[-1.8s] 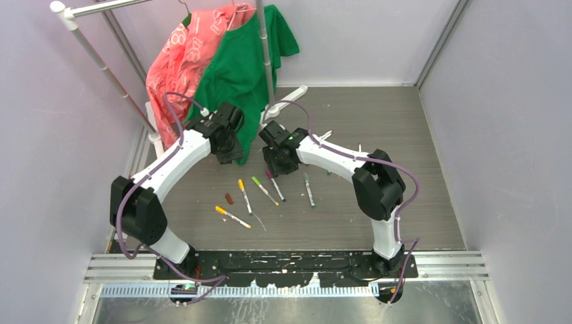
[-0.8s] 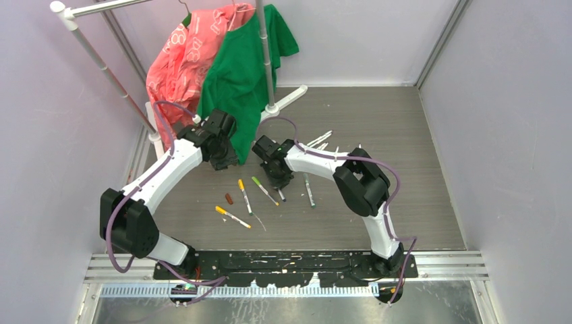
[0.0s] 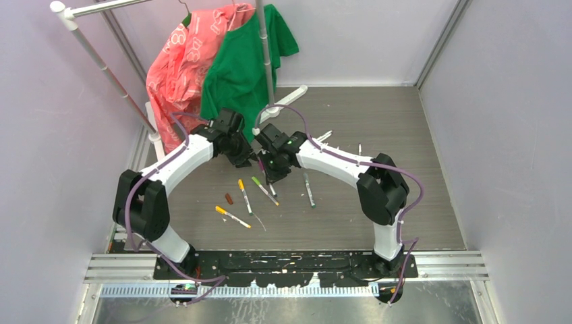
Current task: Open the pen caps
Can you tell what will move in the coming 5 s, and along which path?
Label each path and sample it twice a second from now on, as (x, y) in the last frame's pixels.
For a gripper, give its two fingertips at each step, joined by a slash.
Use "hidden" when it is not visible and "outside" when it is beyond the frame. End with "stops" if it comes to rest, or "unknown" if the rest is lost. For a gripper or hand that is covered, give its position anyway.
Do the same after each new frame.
white pen with blue end: (269, 183) (267, 180) (267, 181) (266, 181) (268, 178) (269, 179) (277, 175) (288, 167) (290, 184) (301, 169) (319, 153)
magenta pen cap: (261, 166) (259, 166) (260, 166) (259, 166) (261, 165) (264, 165) (271, 161) (282, 155) (263, 124) (267, 130) (273, 150)
robot's left gripper: (251, 164)/(257, 160) (255, 165)/(259, 161) (259, 166)/(262, 163) (260, 167)/(264, 164) (263, 164)/(264, 163) (264, 163)/(266, 162) (274, 162)/(276, 161) (284, 153)/(285, 151) (265, 122)/(266, 120) (272, 124)/(273, 123) (271, 149)/(273, 148)
robot's right gripper: (269, 183)/(270, 182) (265, 180)/(266, 180) (267, 181)/(267, 180) (265, 180)/(266, 180) (264, 178)/(268, 177) (265, 177)/(268, 177) (278, 177)/(279, 177) (288, 167)/(289, 167) (290, 185)/(291, 185) (300, 167)/(301, 167) (322, 154)/(324, 154)

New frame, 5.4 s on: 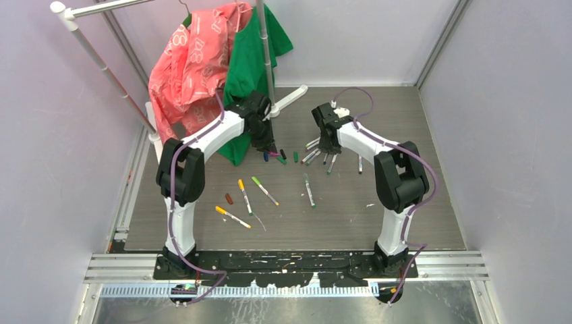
magenta pen cap: (273, 154) (273, 160) (272, 161) (272, 165) (273, 167) hidden hidden hidden hidden hidden hidden
robot's left gripper: (273, 153)/(275, 152) (275, 160)/(277, 160) (271, 161)/(275, 161) (268, 162)/(274, 161) (253, 160)/(259, 158) (236, 177)/(242, 174) (231, 184)/(237, 181) (230, 185)/(238, 182) (239, 185)/(246, 181) (243, 185)/(251, 181) (246, 185)/(254, 181)
robot's right gripper: (329, 152)/(330, 152) (328, 154)/(330, 154) (325, 153)/(333, 155) (314, 149)/(323, 149) (288, 180)/(297, 177) (269, 194)/(277, 190) (265, 199)/(272, 194) (272, 200)/(272, 200) (265, 201)/(265, 201) stops

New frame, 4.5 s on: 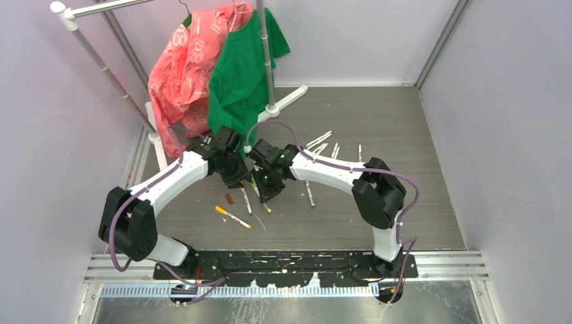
white pen with orange end: (262, 199) (256, 195) (251, 192) (252, 193) (254, 195) (256, 194) (269, 199) (288, 204) (284, 196) (276, 192) (273, 191)
lime green pen cap: (253, 184) (248, 182) (243, 180) (244, 180) (245, 181) (247, 180) (259, 183) (276, 185) (273, 176) (265, 173) (263, 174)
robot's left gripper: (243, 185)/(251, 181) (246, 185)/(254, 181) (245, 182)/(252, 176) (248, 180)/(250, 178) (251, 177)/(252, 176) (255, 174)/(256, 173) (256, 170)/(258, 169) (257, 156)/(258, 156) (267, 166)/(271, 161) (267, 166)/(273, 160) (264, 169)/(269, 163)
robot's right gripper: (263, 201)/(263, 201) (263, 203)/(263, 202) (251, 192)/(251, 192) (252, 196)/(252, 196) (254, 195)/(254, 195) (248, 194)/(251, 193) (255, 193)/(257, 192) (293, 211)/(295, 210) (280, 194)/(281, 193) (271, 191)/(273, 191) (267, 192)/(269, 192)

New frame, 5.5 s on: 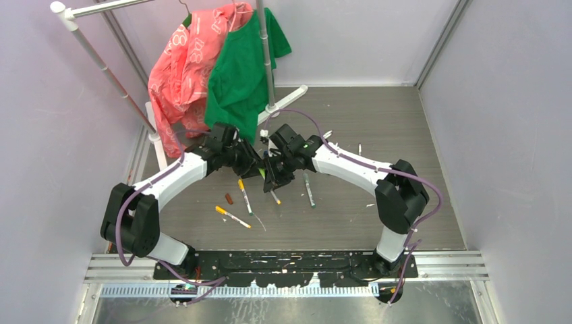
white pen with orange end: (272, 190) (270, 188) (270, 187) (280, 184) (293, 181) (305, 178) (318, 161) stops
lime green pen cap: (262, 173) (262, 173) (262, 172) (271, 168) (270, 163) (268, 157) (266, 173) (267, 177) stops
robot's left gripper: (262, 172)/(268, 167) (262, 173)/(268, 168) (264, 170)/(265, 168) (273, 165)/(274, 164) (274, 154)/(275, 153) (272, 155)/(273, 154) (269, 173)/(270, 173) (264, 176)/(269, 175) (259, 172)/(265, 171) (231, 174)/(238, 171) (208, 190)/(215, 186)
robot's right gripper: (266, 190)/(268, 189) (266, 188)/(267, 187) (263, 187)/(265, 187) (275, 183)/(277, 182) (293, 194)/(294, 193) (301, 178)/(303, 178) (317, 162)/(319, 163) (322, 160)/(325, 160) (320, 156)/(327, 157) (286, 160)/(296, 159) (250, 187)/(259, 182)

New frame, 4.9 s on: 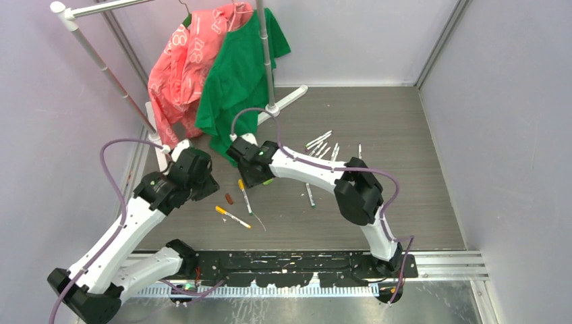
white pen with green end: (247, 200) (247, 200) (247, 200) (251, 202) (255, 205) (258, 207) (257, 209) (257, 209) (258, 208) (262, 205) (276, 203)
yellow pen cap: (240, 184) hidden hidden hidden hidden (249, 190) (247, 192) (247, 192) (248, 192) (252, 188) (257, 173)
robot's left gripper: (210, 188)/(217, 184) (204, 195)/(210, 191) (202, 198)/(209, 194) (205, 200)/(212, 196) (226, 199)/(233, 194) (238, 190)/(244, 184) (244, 189)/(251, 183) (249, 186)/(250, 185) (249, 186)/(251, 185) (253, 183)/(254, 181) (265, 179)/(267, 177)
robot's right gripper: (252, 183)/(261, 179) (245, 200)/(254, 195) (248, 204)/(254, 201) (254, 206)/(254, 206) (259, 207)/(260, 206) (260, 209)/(260, 209) (258, 210)/(258, 210) (258, 209)/(259, 209) (251, 205)/(255, 204) (258, 200)/(260, 200) (275, 192)/(277, 192)

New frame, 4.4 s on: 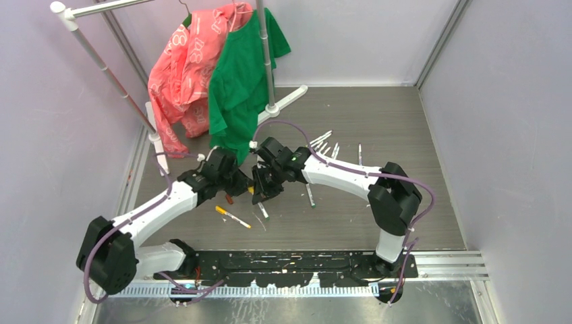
white pen with green end: (260, 205) (274, 203) (288, 201) (304, 191) (320, 174) (326, 168) stops
yellow pen cap: (251, 190) (257, 175) (262, 161) (262, 162) (258, 174) (259, 180) (261, 183) hidden hidden hidden hidden
robot's left gripper: (251, 184)/(252, 183) (264, 180)/(265, 179) (268, 176)/(269, 174) (266, 154)/(267, 153) (259, 171)/(260, 171) (253, 175)/(259, 174) (249, 175)/(256, 173) (232, 167)/(239, 163) (197, 194)/(202, 188) (180, 207)/(185, 201) (177, 211)/(182, 204)
robot's right gripper: (256, 202)/(257, 202) (274, 194)/(276, 193) (278, 192)/(279, 191) (293, 194)/(295, 194) (318, 169)/(320, 169) (327, 164)/(328, 165) (321, 161)/(331, 162) (295, 163)/(305, 161) (249, 208)/(257, 201) (236, 224)/(243, 216) (237, 224)/(242, 218)

